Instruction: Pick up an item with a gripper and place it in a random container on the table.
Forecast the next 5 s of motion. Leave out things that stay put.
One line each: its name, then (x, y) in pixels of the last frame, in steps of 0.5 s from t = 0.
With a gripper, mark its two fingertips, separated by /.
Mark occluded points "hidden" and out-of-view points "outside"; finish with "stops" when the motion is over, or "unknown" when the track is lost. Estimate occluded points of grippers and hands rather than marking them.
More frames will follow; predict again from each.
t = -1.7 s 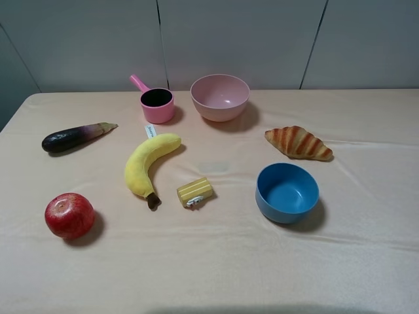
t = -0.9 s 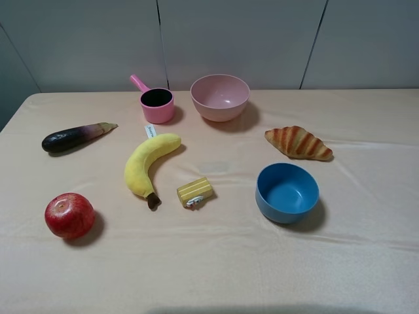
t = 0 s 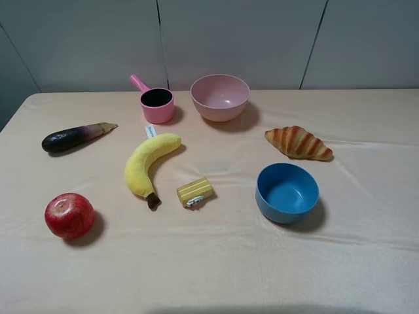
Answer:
black robot gripper: outside outside outside outside (366, 108)/(403, 98) (338, 114)/(369, 104) (308, 122)/(335, 111) (294, 131)/(318, 121) (288, 146)/(310, 135) (286, 151)/(307, 140) (286, 154)/(304, 144)

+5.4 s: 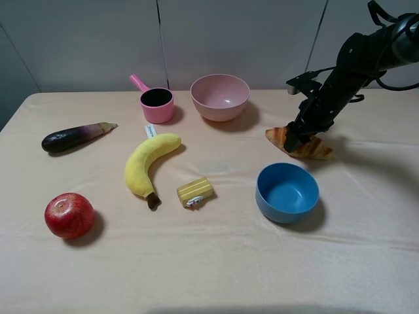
striped croissant: (300, 143) (300, 143) (304, 128) (306, 102) (293, 79) (257, 63) (228, 61) (216, 71) (211, 82) (211, 86) (211, 87)
black robot gripper: (289, 152)/(303, 143) (289, 152)/(303, 142) (294, 137)/(308, 127) (295, 111)/(310, 101) (282, 89)/(299, 79) (247, 74)/(263, 65) (218, 72)/(235, 64) (206, 80)/(221, 73) (201, 89)/(216, 83) (200, 92)/(216, 87) (199, 93)/(216, 87)

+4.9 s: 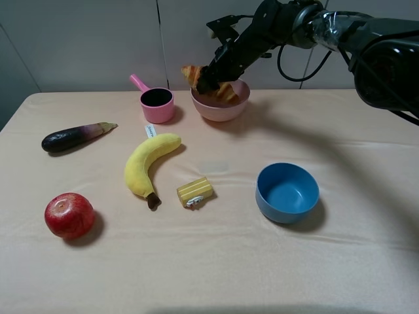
black robot gripper: (200, 92)/(216, 87) (196, 93)/(216, 88) (200, 78)/(221, 71) (229, 65)/(251, 48) (264, 60)/(286, 39) (328, 98)/(353, 78) (367, 120)/(393, 101) outside outside outside outside

